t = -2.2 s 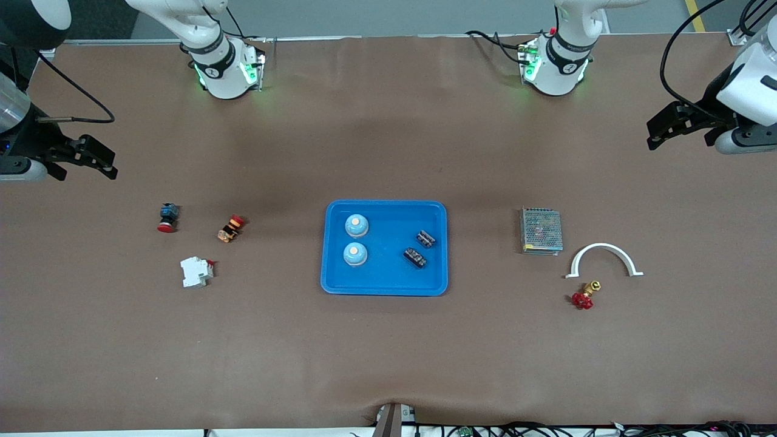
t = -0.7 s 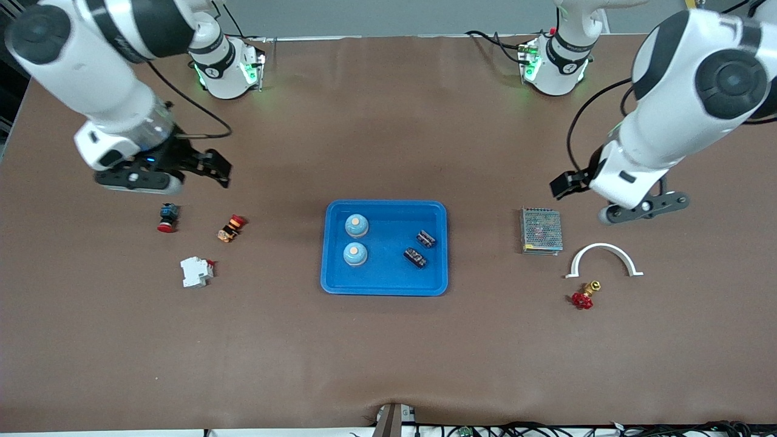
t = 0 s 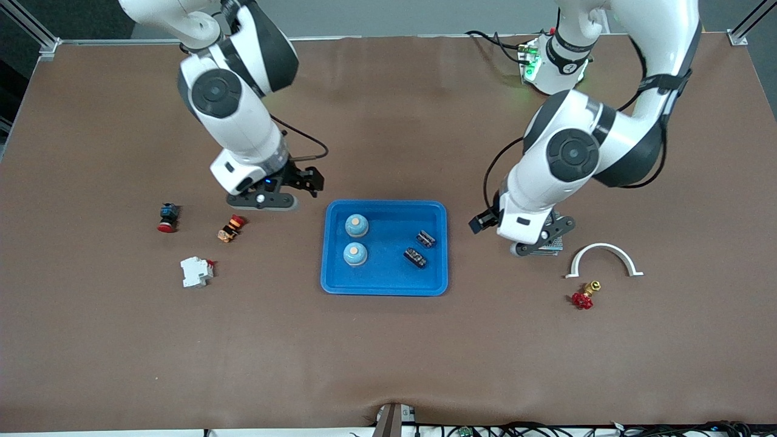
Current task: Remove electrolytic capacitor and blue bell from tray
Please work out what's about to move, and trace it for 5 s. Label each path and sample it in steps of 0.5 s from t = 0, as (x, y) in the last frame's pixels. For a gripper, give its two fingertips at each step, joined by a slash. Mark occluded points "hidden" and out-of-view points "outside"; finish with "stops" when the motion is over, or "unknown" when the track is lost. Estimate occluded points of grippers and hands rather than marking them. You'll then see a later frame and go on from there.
robot's left gripper: (477, 228)/(506, 211) (444, 243)/(463, 224) (420, 248)/(434, 230) (420, 245)/(431, 231) (423, 243)/(430, 234) (439, 248)/(446, 238) (505, 261)/(512, 251) (546, 268)/(553, 258) (580, 271)/(587, 262) (593, 248)/(601, 240) (588, 229)/(596, 221)
robot's right gripper: (276, 193)/(314, 194) (317, 212)/(351, 210) (327, 221)/(361, 219) (341, 221)/(373, 218) (344, 224)/(375, 221) (343, 229)/(373, 226) (342, 230)/(372, 227) (343, 232)/(373, 228) (348, 232)/(370, 230) (348, 231)/(369, 228) (332, 228)/(355, 223)

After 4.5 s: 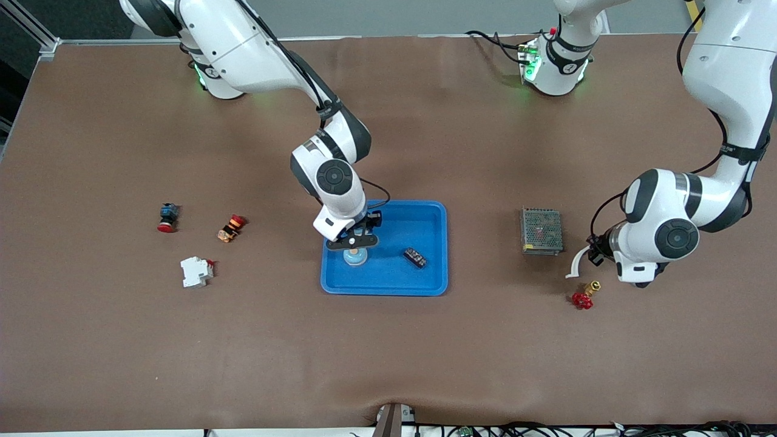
blue bell: hidden hidden hidden hidden hidden (133, 282) (143, 284) (153, 284) stops
robot's left gripper: (593, 248)/(601, 240) (588, 229)/(596, 221) (584, 226)/(593, 218) (585, 241)/(607, 218) (579, 252)/(603, 226) (549, 261)/(572, 233) (489, 261)/(512, 234) (456, 270)/(481, 245) (429, 266)/(455, 242) (413, 265)/(434, 242) (410, 267)/(426, 247)
robot's right gripper: (348, 231)/(369, 228) (332, 228)/(355, 223) (276, 247)/(300, 235) (191, 274)/(208, 253) (131, 282)/(145, 258) (126, 297)/(138, 275) (141, 297)/(151, 275) (149, 296)/(159, 275) (152, 294)/(162, 273) (152, 295)/(162, 273) (144, 304)/(158, 273)

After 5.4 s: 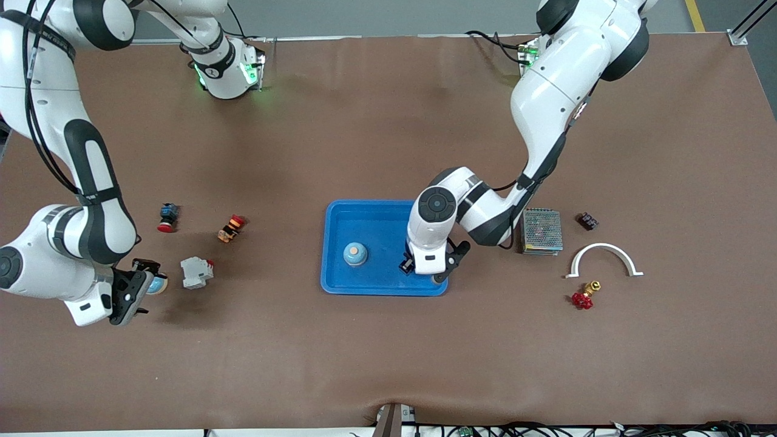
robot's left gripper: (408, 269)/(423, 253) (410, 267)/(417, 259) (437, 281)/(445, 272) (513, 303)/(521, 294) (559, 308)/(569, 300) (606, 308)/(616, 301) (623, 308)/(633, 302) (612, 295)/(622, 290) (610, 286)/(619, 281) (606, 290)/(628, 280) (622, 314)/(655, 302)
robot's right gripper: (145, 309)/(162, 278) (163, 305)/(187, 274) (203, 287)/(232, 262) (253, 264)/(288, 251) (294, 253)/(330, 249) (318, 261)/(352, 258) (330, 258)/(362, 254) (333, 253)/(365, 248) (336, 255)/(367, 251) stops

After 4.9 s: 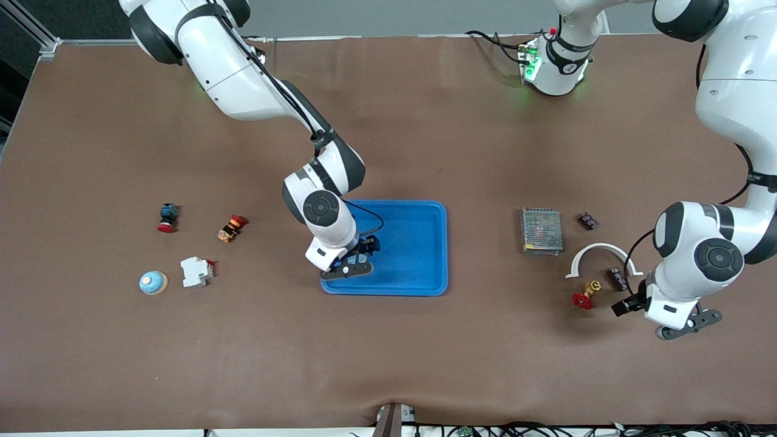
blue bell: hidden hidden hidden hidden (284, 216) hidden (178, 214) (187, 213) (195, 214) stops
robot's left gripper: (620, 311)/(652, 298) (633, 324)/(668, 313) (654, 333)/(691, 323) (672, 339)/(711, 328) (689, 334)/(727, 320) (688, 323)/(723, 307) (700, 292)/(737, 274) (699, 251)/(743, 237) (684, 223)/(732, 212) (681, 193)/(731, 183) (671, 168)/(726, 161)
robot's right gripper: (338, 258)/(369, 253) (342, 258)/(366, 254) (344, 258)/(365, 255) (334, 244)/(357, 240) (282, 218)/(308, 208) (190, 214)/(213, 199) (168, 220)/(187, 205) (176, 218)/(194, 203) (188, 220)/(205, 206) (192, 225)/(208, 212) (192, 227)/(210, 211)

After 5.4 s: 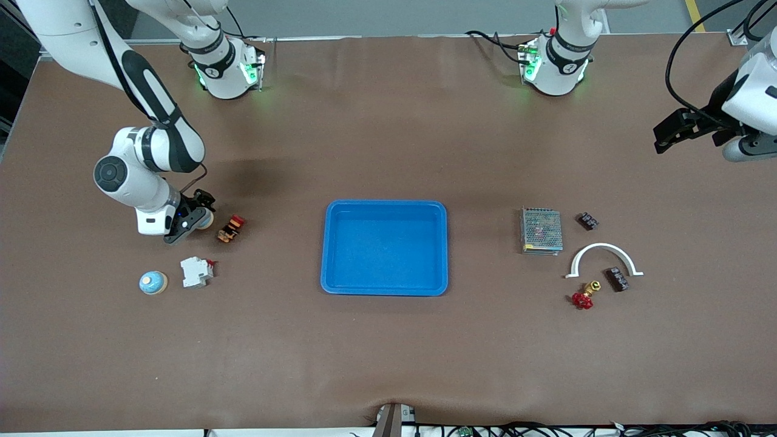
robot's right gripper: (187, 230)/(211, 210) (179, 234)/(205, 214) (181, 233)/(212, 216) (153, 215)/(192, 198) (106, 199)/(154, 187) (53, 197)/(101, 192) (66, 189)/(112, 184) (69, 182)/(115, 177) stops

